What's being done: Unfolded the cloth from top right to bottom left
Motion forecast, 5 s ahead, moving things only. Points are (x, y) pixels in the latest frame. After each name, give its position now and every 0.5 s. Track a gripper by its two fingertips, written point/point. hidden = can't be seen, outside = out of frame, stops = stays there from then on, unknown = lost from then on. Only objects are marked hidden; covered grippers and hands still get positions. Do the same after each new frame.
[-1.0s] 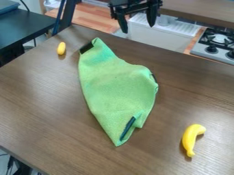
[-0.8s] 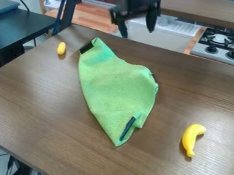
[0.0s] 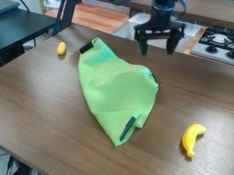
green cloth: (116, 90) (116, 90) (116, 90) (117, 91) (119, 91) (121, 90) (118, 90) (115, 92) (105, 91) (91, 93) (80, 98)
black robot gripper: (144, 55)/(170, 54) (144, 62)/(170, 63) (144, 69)/(169, 71) (148, 76)/(168, 80) (153, 75)/(162, 79) (156, 66)/(161, 68) (138, 53)/(142, 55) (101, 56)/(104, 57) (65, 64)/(69, 64) (42, 69)/(46, 69) (27, 72)/(31, 71)

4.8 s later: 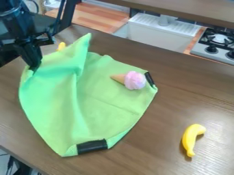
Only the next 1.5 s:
green cloth: (82, 96) (77, 100) (73, 100) (72, 100)
black robot gripper: (33, 71)/(37, 69) (20, 73)/(24, 72) (6, 71)/(14, 71) (1, 68)/(26, 65)

